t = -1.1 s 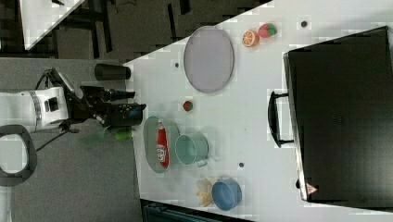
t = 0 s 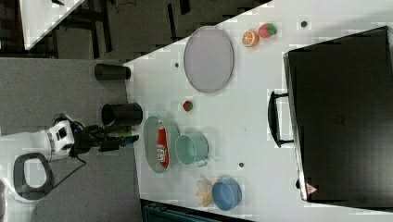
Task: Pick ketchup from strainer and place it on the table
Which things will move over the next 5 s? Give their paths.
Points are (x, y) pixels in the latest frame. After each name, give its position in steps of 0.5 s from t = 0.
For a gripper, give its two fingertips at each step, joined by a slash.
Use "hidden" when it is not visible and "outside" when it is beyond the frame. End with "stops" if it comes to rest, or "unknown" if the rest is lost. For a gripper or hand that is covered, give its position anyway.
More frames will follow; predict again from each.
red ketchup bottle: (162, 146) (162, 146) (162, 146) (162, 146) (162, 146) (162, 146) (145, 142) (117, 134) (134, 109) (162, 83) (198, 93)
black robot gripper: (139, 138)/(131, 128) (142, 146)/(135, 140) (145, 154)/(139, 153) (163, 155)/(155, 154) (167, 156)/(160, 155) (168, 158)/(161, 156) (151, 155)/(144, 153) (122, 148)/(115, 147) (138, 127)/(130, 125) (165, 103)/(157, 100) (201, 113)/(192, 110)

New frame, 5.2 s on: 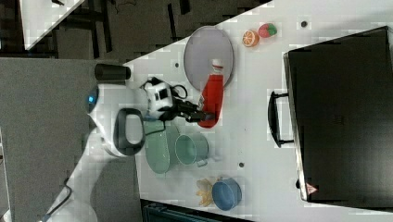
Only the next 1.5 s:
red ketchup bottle: (212, 98) (225, 113) (229, 116) (233, 119)
black robot gripper: (215, 117)/(206, 114) (229, 130)/(219, 126) (205, 119)/(192, 110) (188, 112)/(172, 98)

